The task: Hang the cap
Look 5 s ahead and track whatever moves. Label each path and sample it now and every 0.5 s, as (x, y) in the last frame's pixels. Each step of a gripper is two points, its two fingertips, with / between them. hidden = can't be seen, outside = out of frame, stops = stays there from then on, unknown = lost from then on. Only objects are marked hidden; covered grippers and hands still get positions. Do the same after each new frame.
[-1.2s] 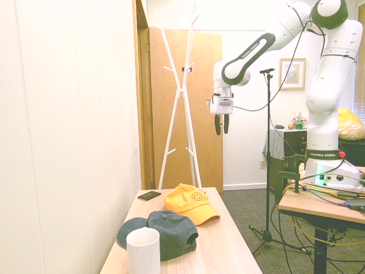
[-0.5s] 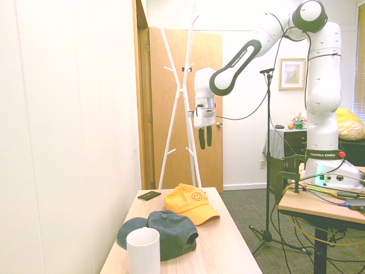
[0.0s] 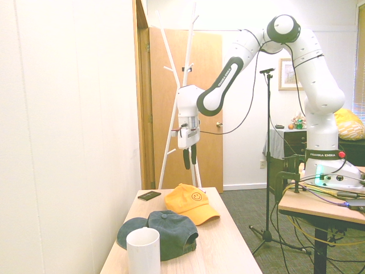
yellow smiley cap: (191, 204) (191, 204) (191, 204) (191, 204) (191, 203) (191, 203) (186, 196) (186, 174) (189, 143) (192, 110) (191, 80)
robot gripper: (188, 169)/(194, 164) (179, 180)/(186, 174) (175, 188)/(181, 182) (176, 191)/(181, 186) (178, 191)/(181, 188) (179, 190)/(181, 188) (178, 179)/(180, 177) (180, 154)/(182, 153) (184, 125)/(186, 123) (186, 95)/(188, 93) (186, 65)/(188, 64)

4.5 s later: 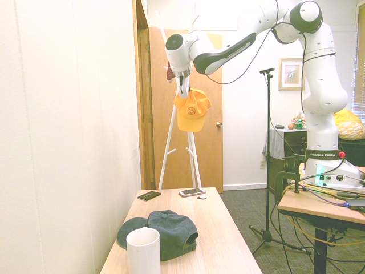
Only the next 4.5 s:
yellow smiley cap: (192, 110) (191, 80) (190, 65) (189, 73) (189, 77) (189, 80) (188, 84) (189, 88) stops
robot gripper: (186, 95)/(188, 93) (186, 65)/(188, 64) (186, 51)/(187, 50) (184, 59)/(185, 58) (183, 63)/(186, 60) (183, 65)/(186, 61) (182, 67)/(188, 61) (182, 67)/(187, 62) (179, 67)/(185, 62) (175, 67)/(180, 60)

